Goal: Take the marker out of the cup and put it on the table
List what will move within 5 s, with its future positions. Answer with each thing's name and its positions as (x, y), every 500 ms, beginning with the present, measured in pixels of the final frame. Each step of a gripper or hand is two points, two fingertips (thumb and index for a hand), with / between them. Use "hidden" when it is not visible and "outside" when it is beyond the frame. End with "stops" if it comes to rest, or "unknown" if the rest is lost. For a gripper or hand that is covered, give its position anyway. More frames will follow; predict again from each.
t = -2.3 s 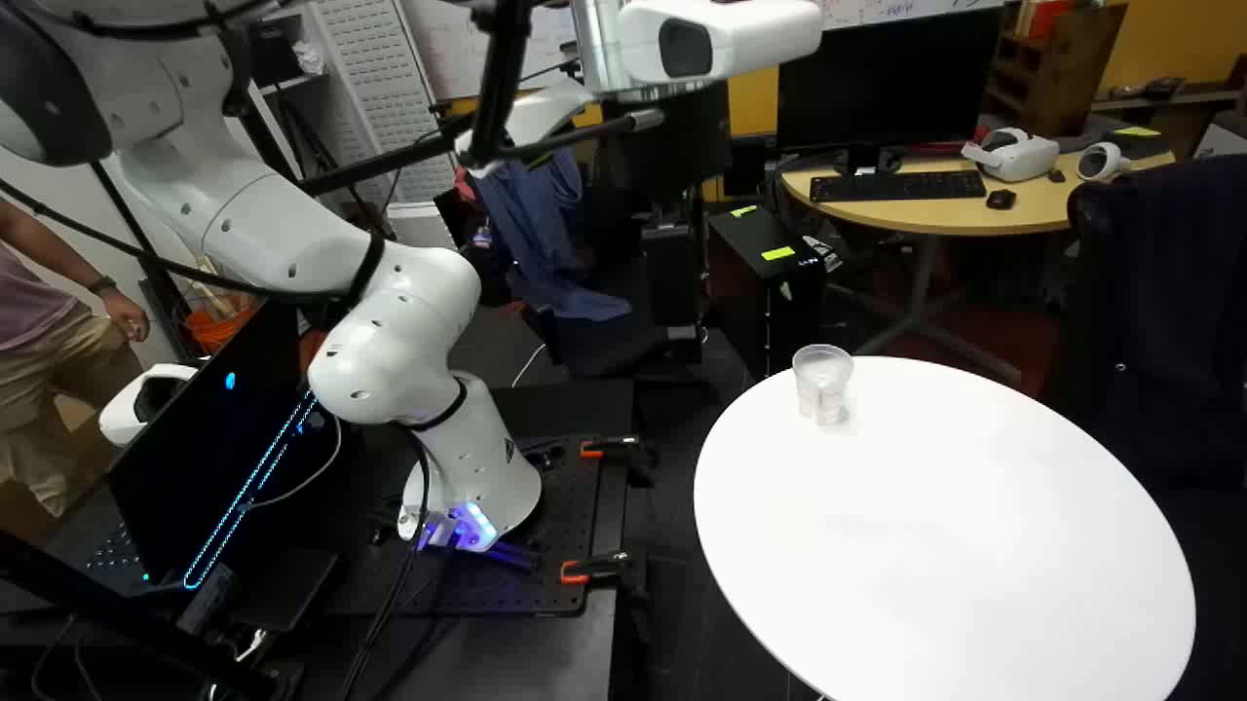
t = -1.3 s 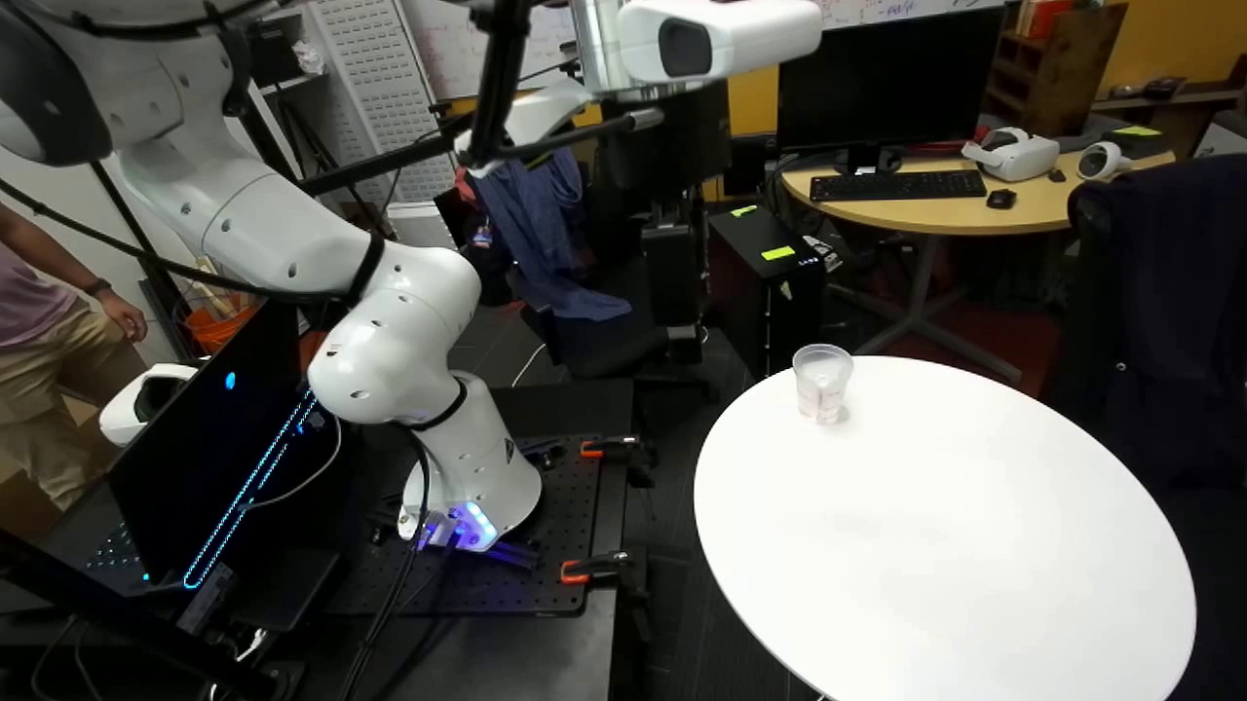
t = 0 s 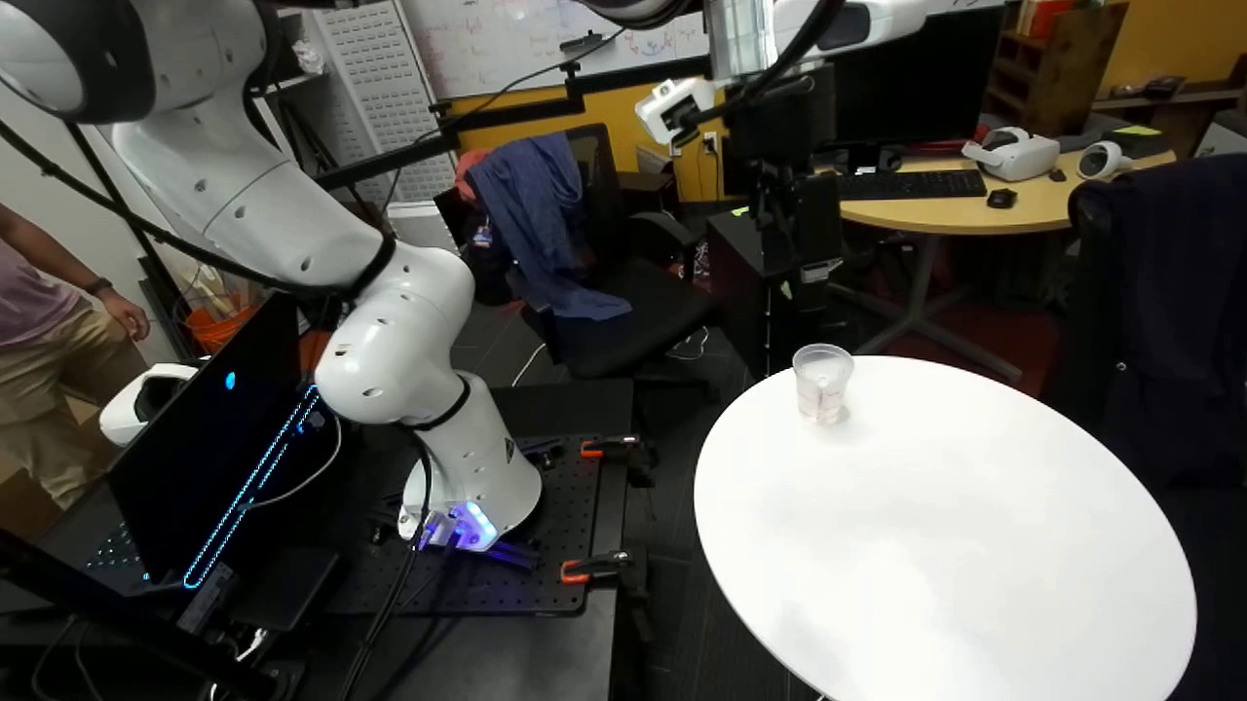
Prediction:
human hand on the left: outside outside (8, 226)/(19, 249) (13, 220)/(36, 247) (15, 222)/(46, 247) (17, 220)/(50, 249) outside outside outside outside outside
gripper: (816, 305)/(780, 271) (845, 292)/(790, 274) (869, 282)/(795, 274) (884, 284)/(802, 279) (887, 285)/(804, 283) (885, 289)/(806, 289) (886, 291)/(809, 292) (882, 298)/(806, 297) (880, 303)/(806, 306) (893, 298)/(826, 311) (874, 299)/(812, 312)

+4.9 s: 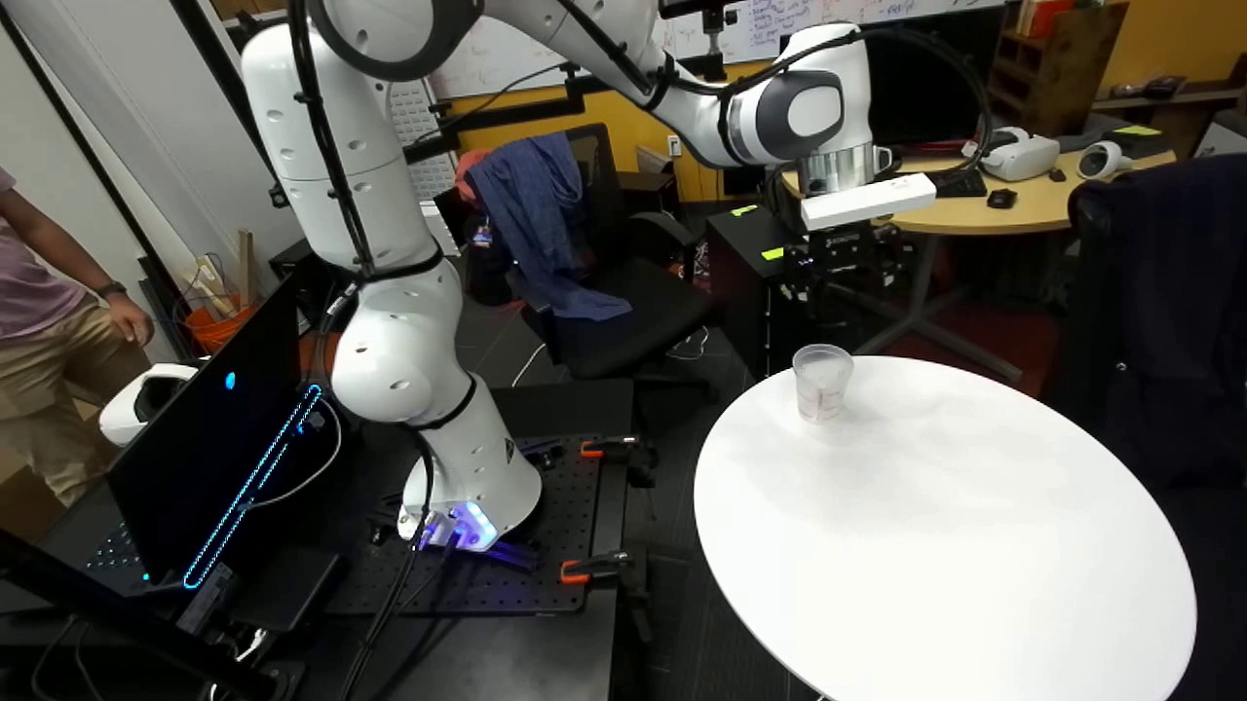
gripper: (879, 300)/(815, 314) (862, 300)/(806, 311) (849, 325)/(803, 331) (845, 338)/(808, 340) (839, 342)/(811, 343) (836, 349)/(806, 349) (833, 353)/(807, 352) (836, 358)/(810, 357) (839, 367)/(814, 365) (837, 374)/(812, 372) (834, 378)/(810, 374)

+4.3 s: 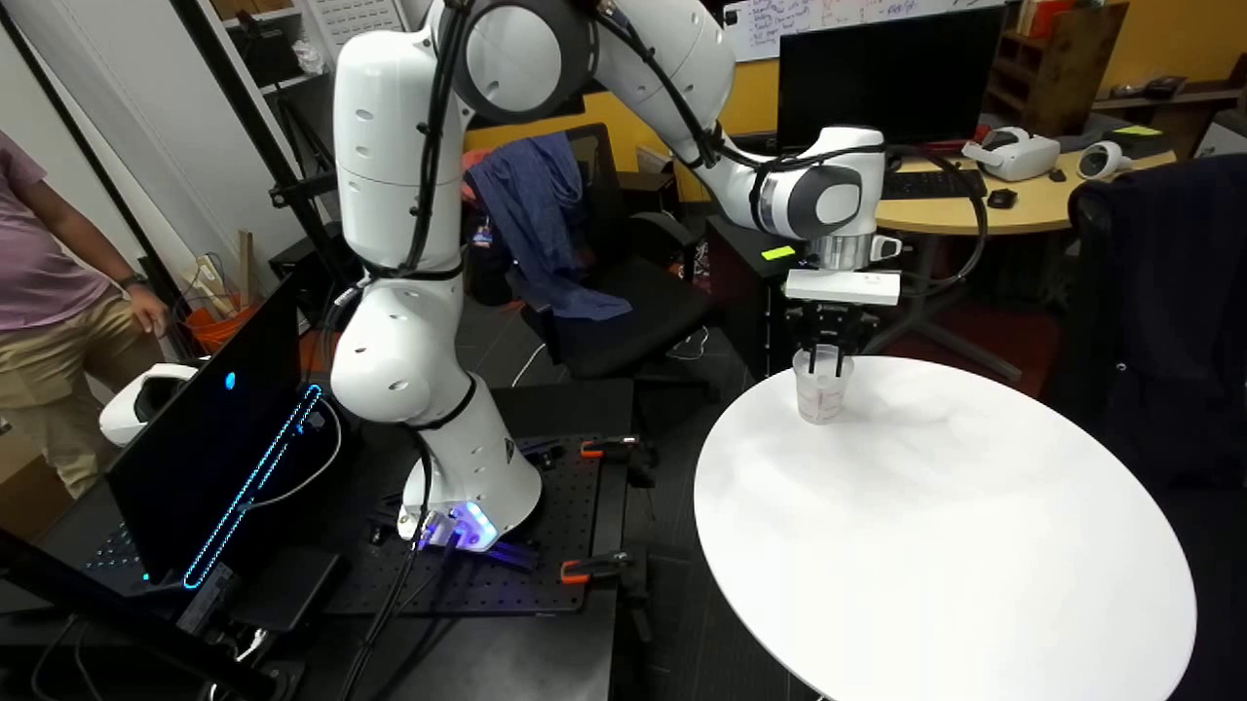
red and white marker: (824, 399) (824, 399) (824, 399) (825, 398) (826, 396) (828, 391) (828, 379) (822, 363) (811, 347) (814, 351) (843, 390)
gripper: (838, 373)/(814, 370) (835, 377)/(810, 374) (834, 378)/(810, 375) (829, 378)/(817, 376) (831, 376)/(820, 375) (832, 373)/(821, 372) (834, 360)/(822, 359) (824, 347)/(812, 345) (811, 330)/(798, 329) (810, 330)/(797, 329) (838, 371)/(825, 368)

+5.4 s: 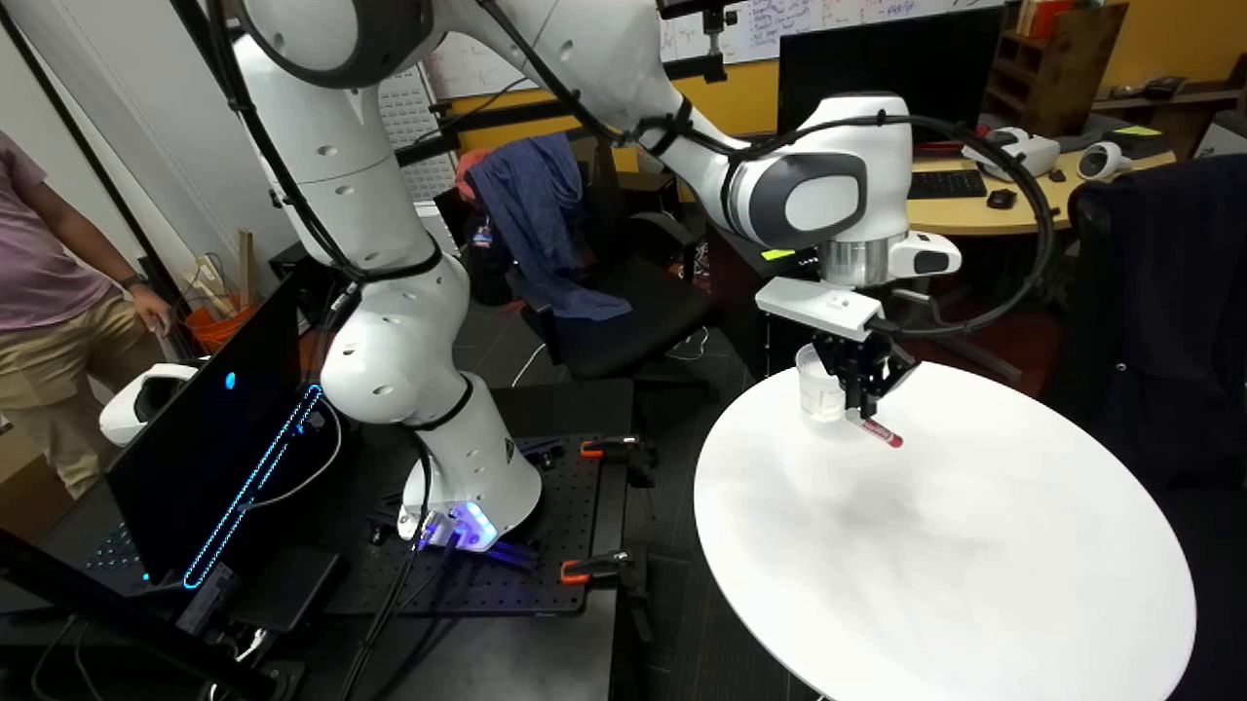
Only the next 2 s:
red and white marker: (875, 428) (913, 476) (921, 522) (927, 569) (933, 615)
gripper: (868, 414)/(856, 408) (900, 460)/(890, 453) (927, 478)/(901, 460) (940, 469)/(896, 440) (954, 408)/(899, 389)

